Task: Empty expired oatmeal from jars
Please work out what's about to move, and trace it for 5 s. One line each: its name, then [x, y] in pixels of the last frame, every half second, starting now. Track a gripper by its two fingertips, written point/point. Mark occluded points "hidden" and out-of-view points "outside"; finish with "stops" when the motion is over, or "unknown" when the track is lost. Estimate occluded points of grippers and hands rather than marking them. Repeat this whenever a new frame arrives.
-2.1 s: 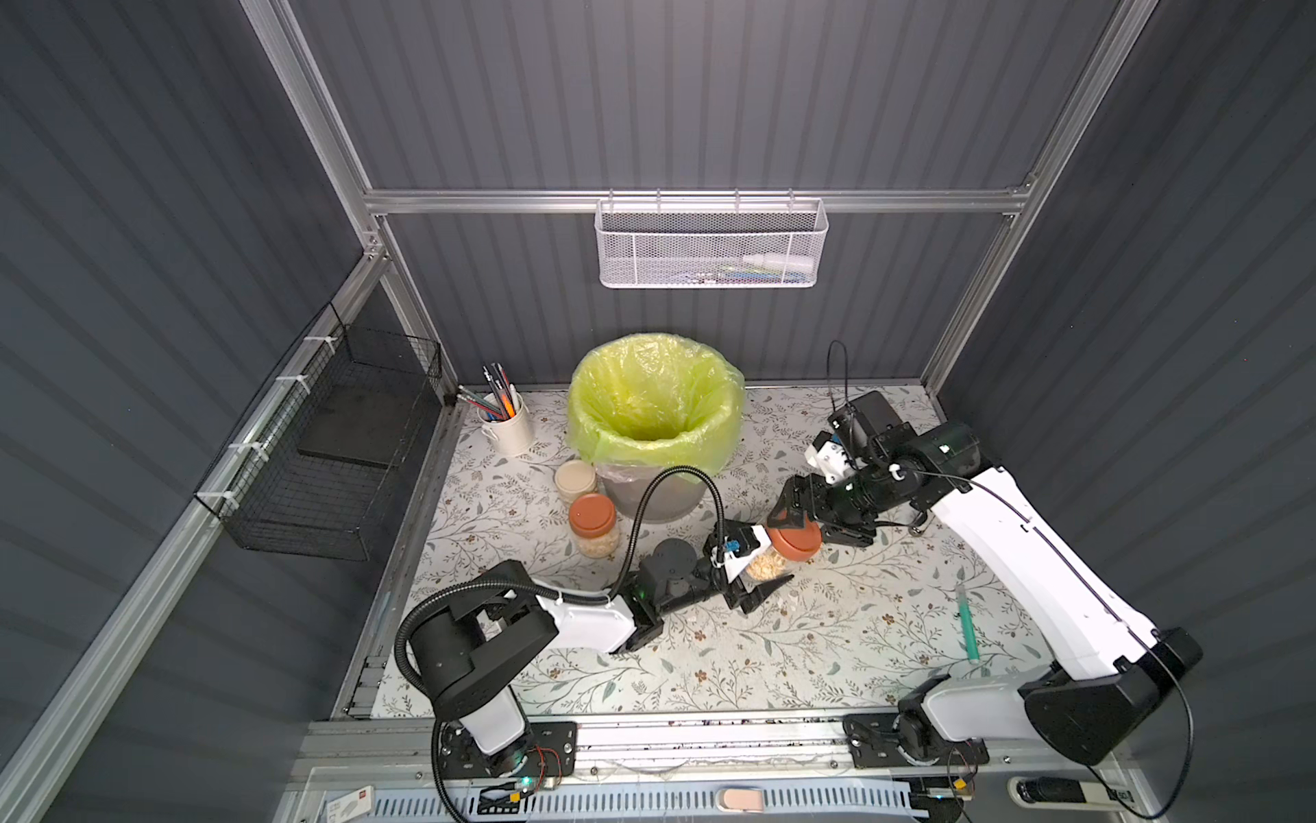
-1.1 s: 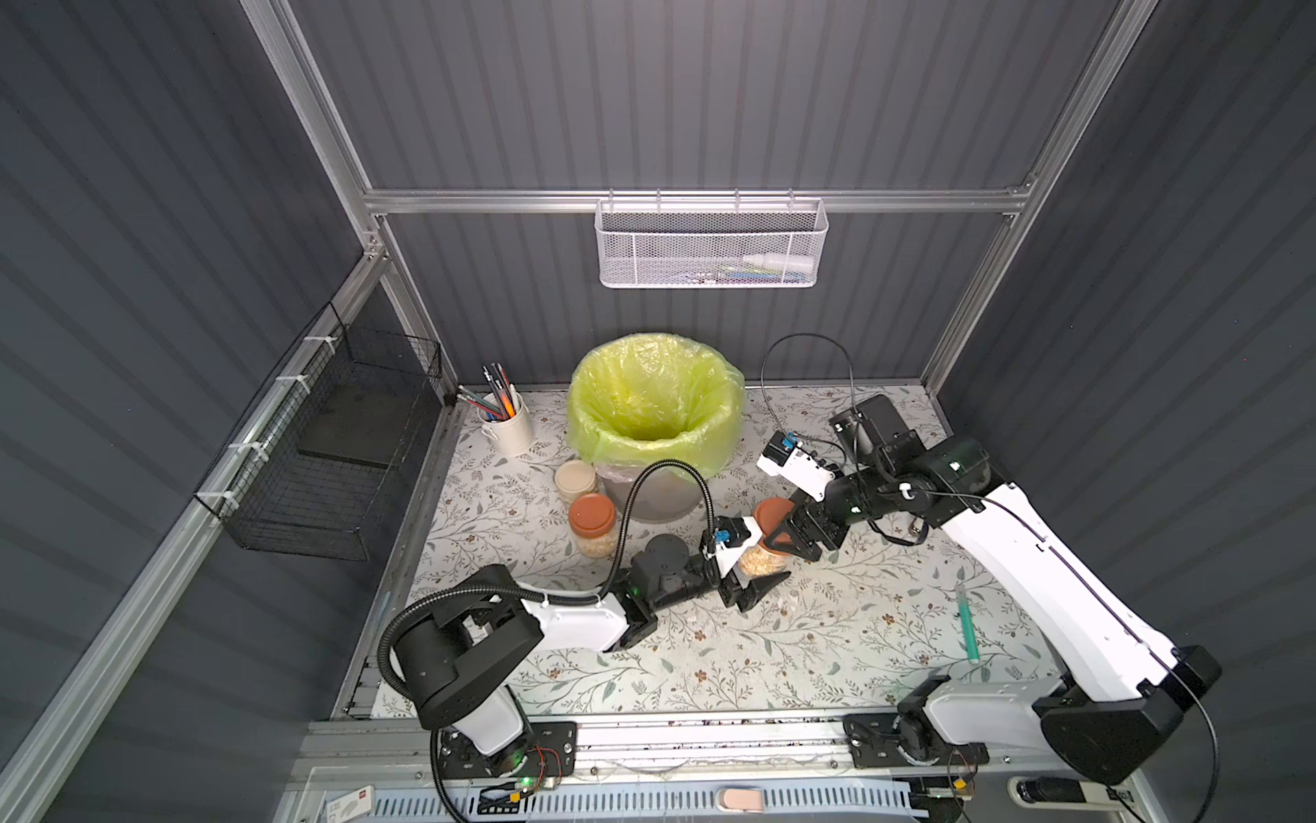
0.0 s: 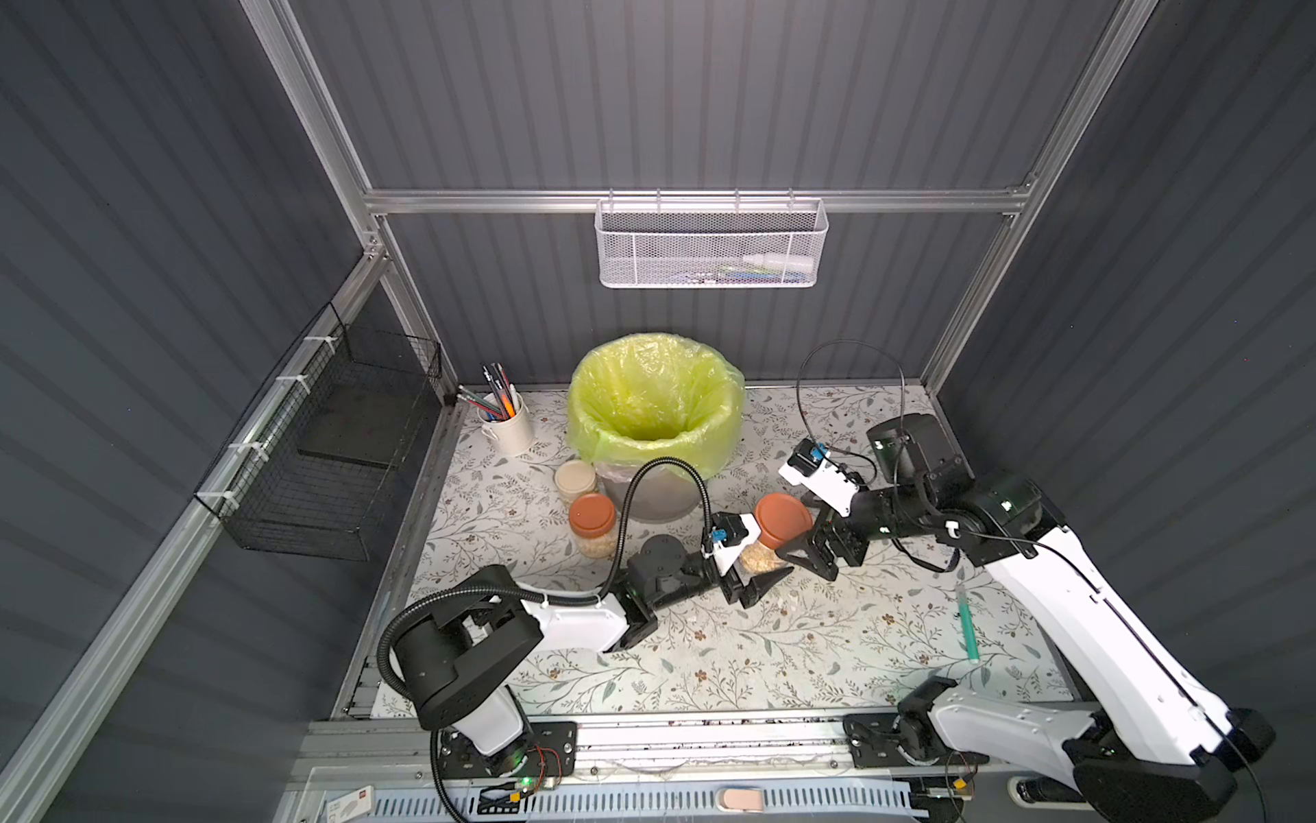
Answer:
robot's right gripper: [778, 553]/[802, 504] [805, 515]/[848, 485] [799, 505]/[848, 530] [792, 518]/[839, 559] [772, 503]/[819, 544] [761, 511]/[810, 547] [764, 517]/[808, 544] [762, 519]/[806, 533] [760, 524]/[798, 518] [766, 534]/[797, 510] [771, 535]/[796, 505]

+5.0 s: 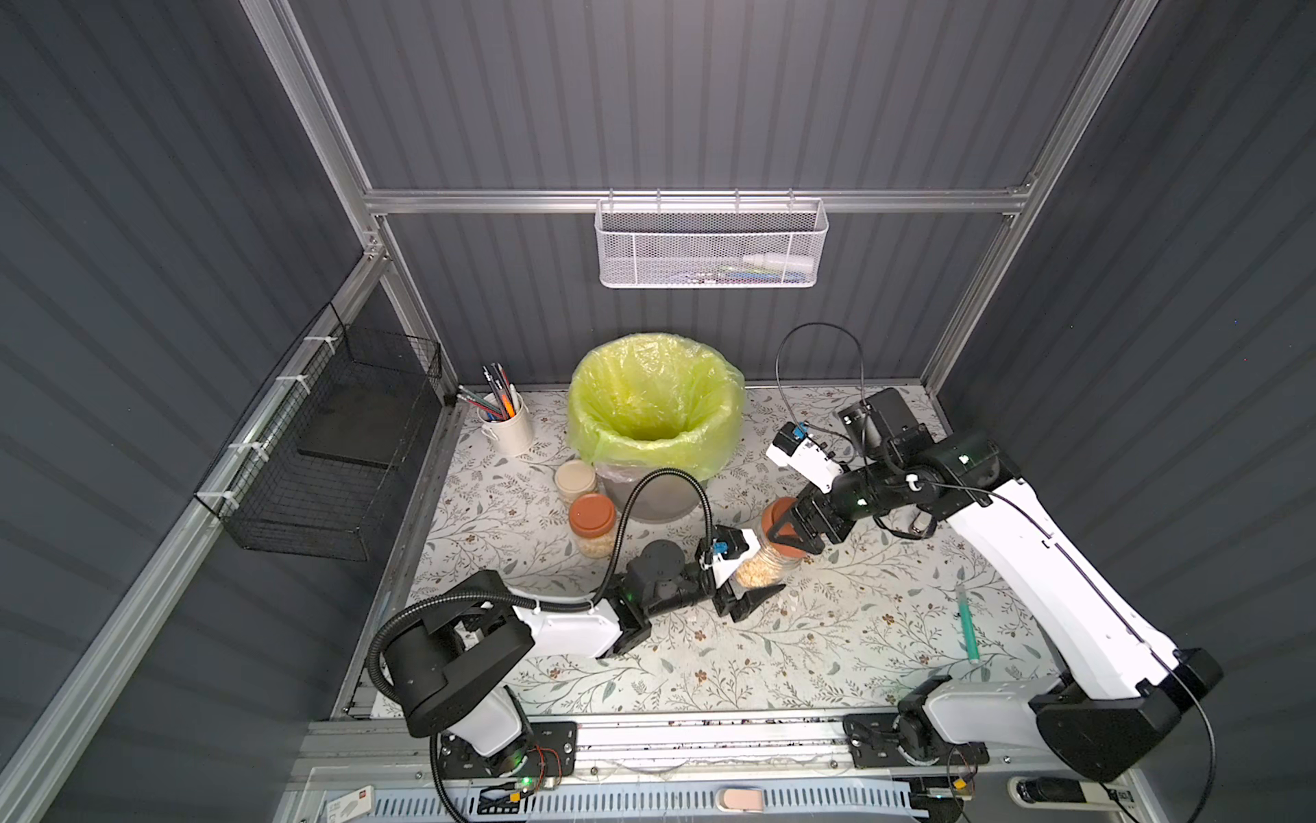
clear oatmeal jar: [765, 556] [761, 551] [745, 554] [735, 557] [731, 558] [729, 559] [727, 559] [721, 556] [710, 541] [701, 494] [686, 445]
orange jar lid: [787, 525] [820, 502] [829, 528] [831, 547] [827, 556] stops
robot's left gripper: [760, 537]/[784, 585] [753, 532]/[779, 581] [732, 535]/[760, 582] [724, 538]/[752, 586] [721, 540]/[750, 587] [720, 538]/[749, 586] [718, 540]/[747, 588] [710, 539]/[739, 587] [696, 521]/[730, 568] [678, 475]/[717, 521] [659, 428]/[698, 470]
robot's right gripper: [771, 535]/[796, 505] [800, 505]/[833, 483] [815, 518]/[857, 522] [811, 538]/[852, 554] [810, 542]/[851, 560] [802, 546]/[843, 562] [799, 540]/[848, 559] [811, 519]/[865, 537] [793, 525]/[841, 538] [765, 518]/[803, 517] [730, 490]/[768, 479]

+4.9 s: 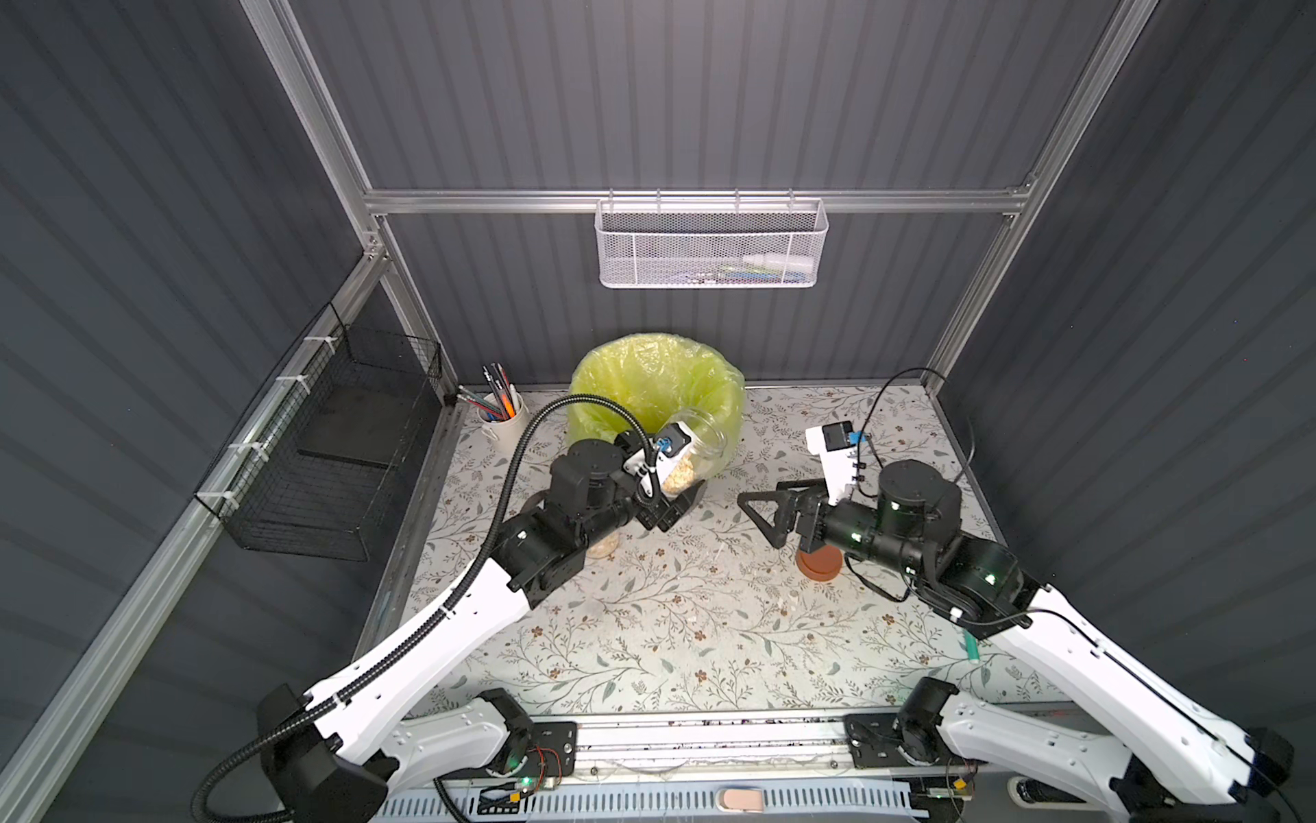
clear oatmeal jar: [689, 455] [677, 407] [654, 385] [654, 384] [650, 382] [646, 381] [646, 375] [645, 374] [649, 380] stops
robot's left gripper: [661, 437]/[700, 479] [652, 393]/[690, 432] [635, 370]/[672, 405] [639, 372]/[675, 406] [632, 370]/[668, 402] [629, 371]/[664, 402] [628, 371]/[663, 401] [626, 348]/[668, 384] [608, 342]/[657, 366] [597, 384]/[640, 374] [595, 397]/[633, 378]
robot's right gripper: [739, 497]/[776, 486] [695, 433]/[736, 426] [665, 377]/[703, 378] [642, 368]/[678, 371] [631, 362]/[664, 367] [624, 359]/[654, 366] [625, 357]/[652, 366] [632, 351]/[657, 369] [640, 350]/[661, 380] [645, 336]/[655, 377] [638, 358]/[644, 400]

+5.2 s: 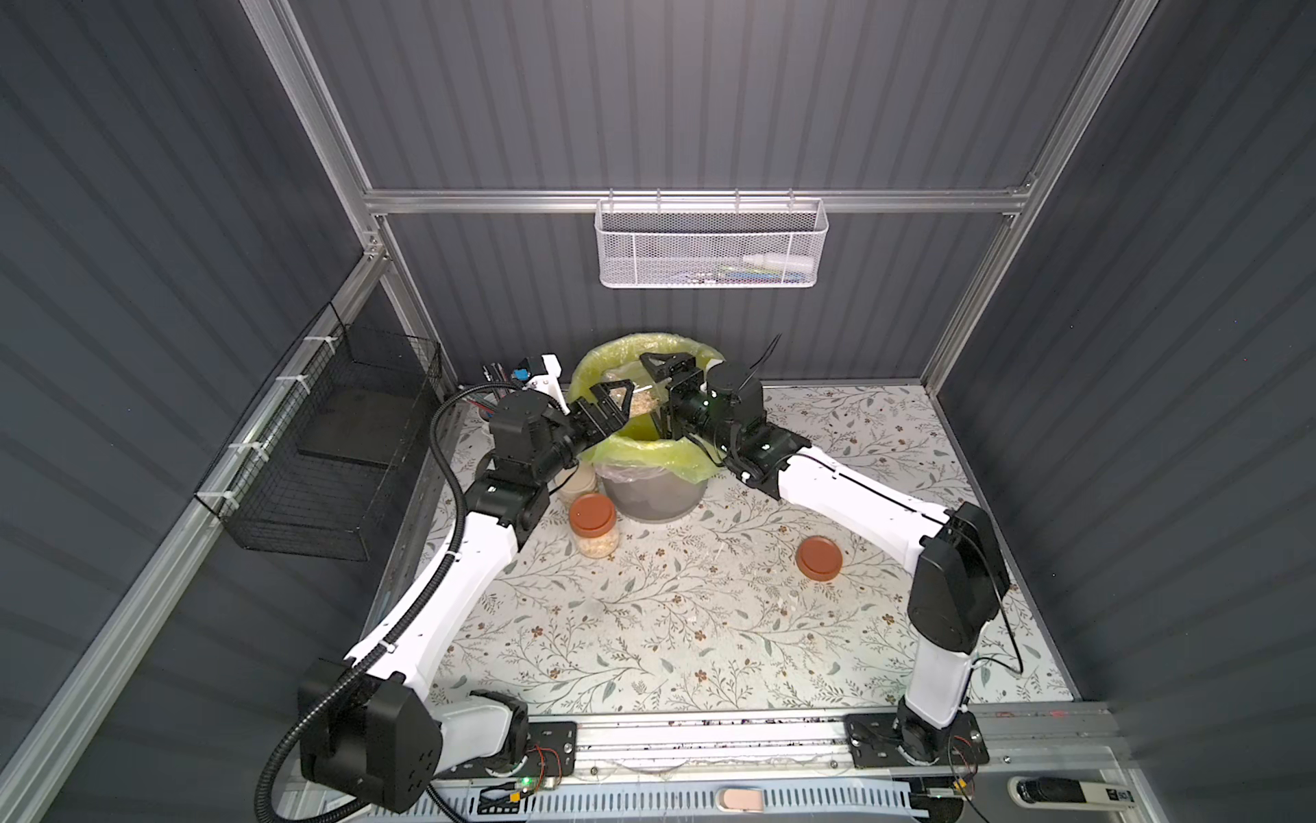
clear oatmeal jar: [648, 393] [646, 387] [635, 381] [635, 374] [630, 366] [628, 361] [627, 359] [630, 358] [633, 357] [626, 350] [623, 346]
robot's left gripper: [597, 406]/[632, 384] [602, 402]/[632, 374] [598, 392]/[623, 358] [601, 383]/[621, 349] [610, 375]/[632, 342] [610, 373]/[633, 338] [620, 367]/[642, 334] [621, 366]/[640, 335] [630, 367]/[649, 337] [626, 359]/[646, 331] [622, 352]/[642, 323]
robot's right gripper: [641, 356]/[646, 400] [644, 350]/[643, 396] [635, 344]/[629, 392] [637, 341]/[629, 390] [639, 337]/[628, 385] [639, 336]/[626, 384] [640, 333]/[626, 380] [642, 333]/[627, 379] [654, 332]/[638, 383] [656, 332]/[641, 385] [660, 339]/[647, 393]

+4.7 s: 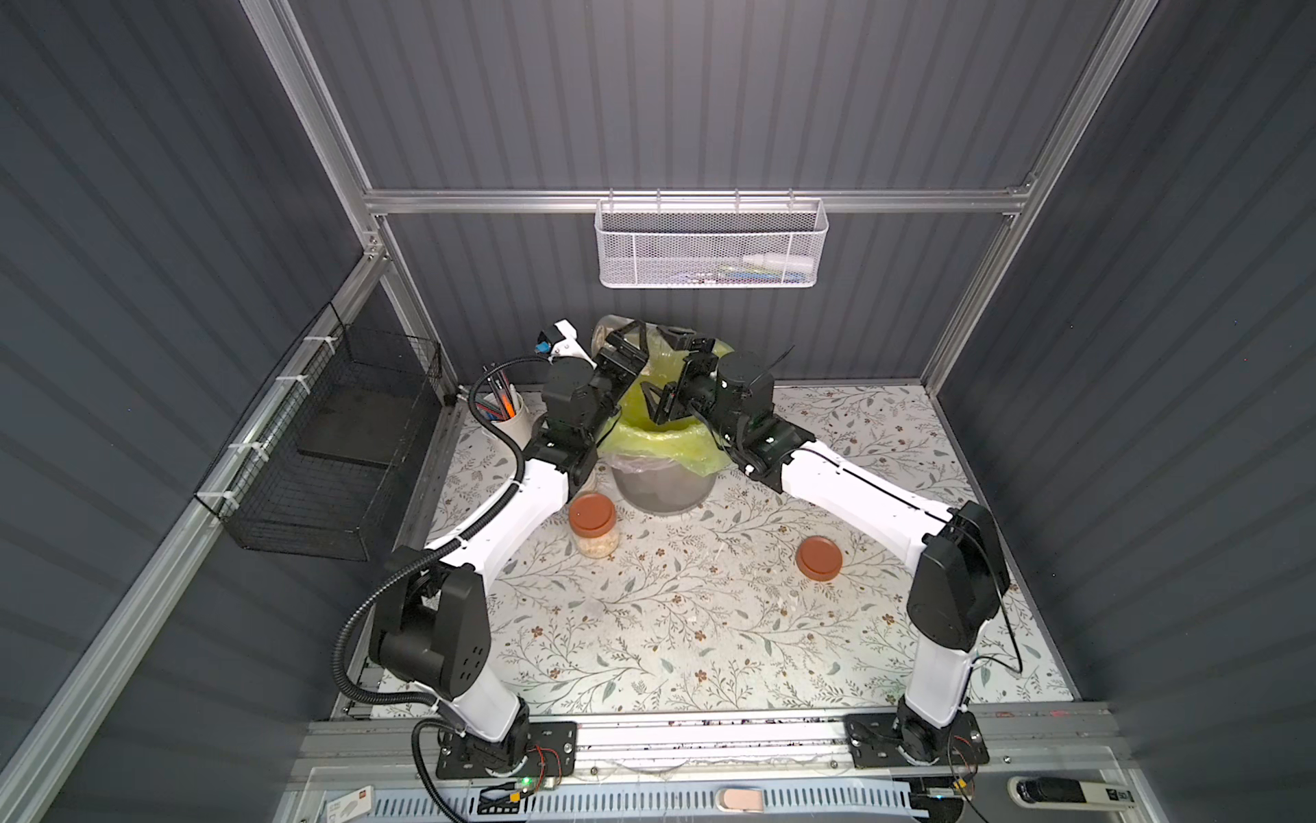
clear oatmeal jar: [621, 346] [624, 346] [626, 346] [628, 347] [630, 350] [636, 352] [642, 355] [656, 362] [666, 369] stops
robot's left gripper: [622, 352]/[642, 323] [625, 354]/[646, 325] [624, 354]/[650, 328] [624, 357]/[653, 333] [622, 360]/[656, 340] [622, 347]/[661, 334] [629, 358]/[671, 353] [638, 357]/[682, 364] [648, 355]/[691, 375] stops
robot's right gripper: [658, 328]/[642, 382] [667, 338]/[655, 392] [675, 342]/[681, 395] [666, 323]/[692, 364] [675, 341]/[709, 369] [713, 333]/[745, 360] [763, 350]/[793, 378] [770, 367]/[801, 393] [773, 381]/[805, 407] [769, 384]/[800, 410] [765, 388]/[795, 413]

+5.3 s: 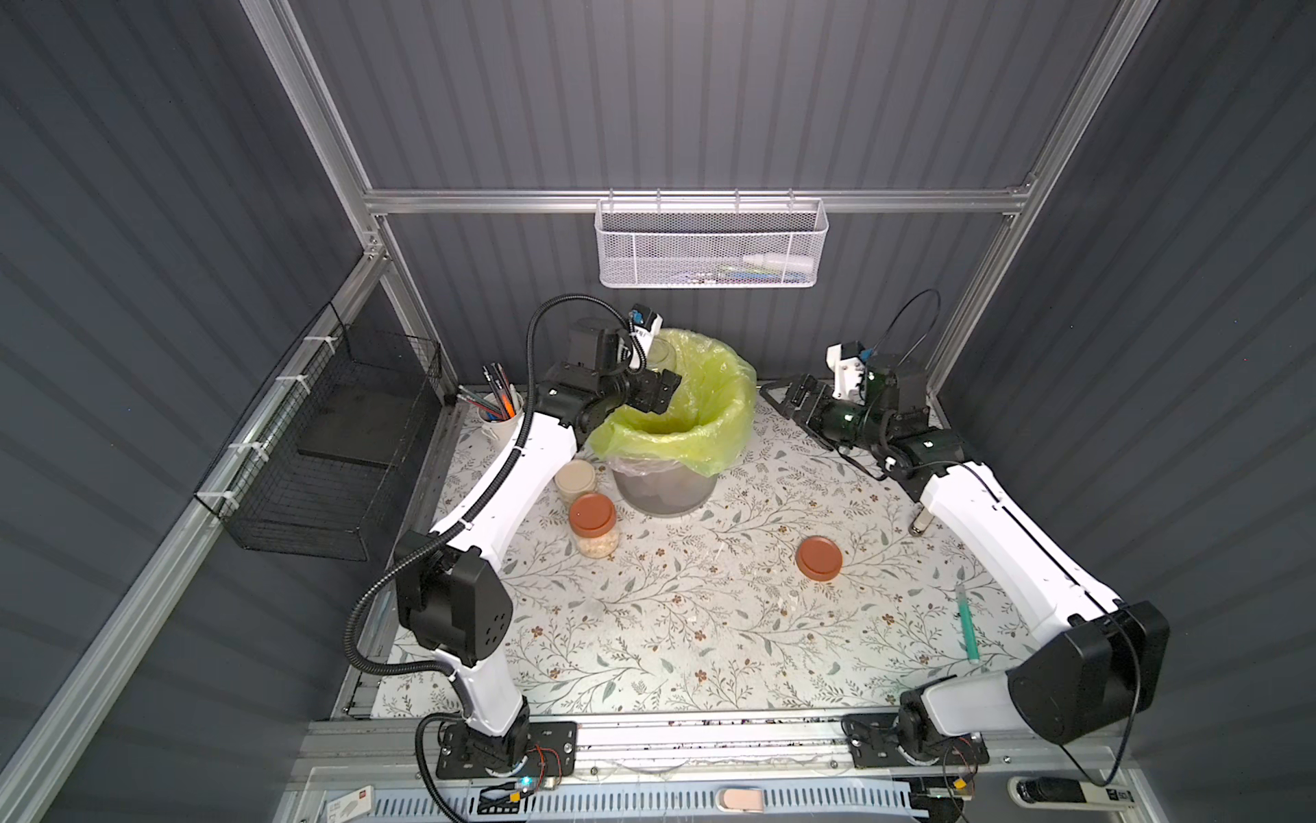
robot's left gripper: [639, 361]/[680, 379] [634, 353]/[672, 352] [637, 357]/[682, 366] [622, 364]/[666, 372] [631, 367]/[674, 375] [630, 364]/[672, 355] [639, 358]/[670, 332] [642, 381]/[660, 347] [637, 373]/[645, 333] stops
robot's right gripper: [762, 390]/[792, 415] [759, 389]/[789, 413] [760, 384]/[789, 407] [758, 384]/[787, 407] [756, 387]/[784, 410] [754, 375]/[775, 401] [738, 359]/[736, 399] [702, 365]/[696, 411] [686, 351]/[680, 398] [659, 348]/[659, 394] [654, 340]/[657, 387]

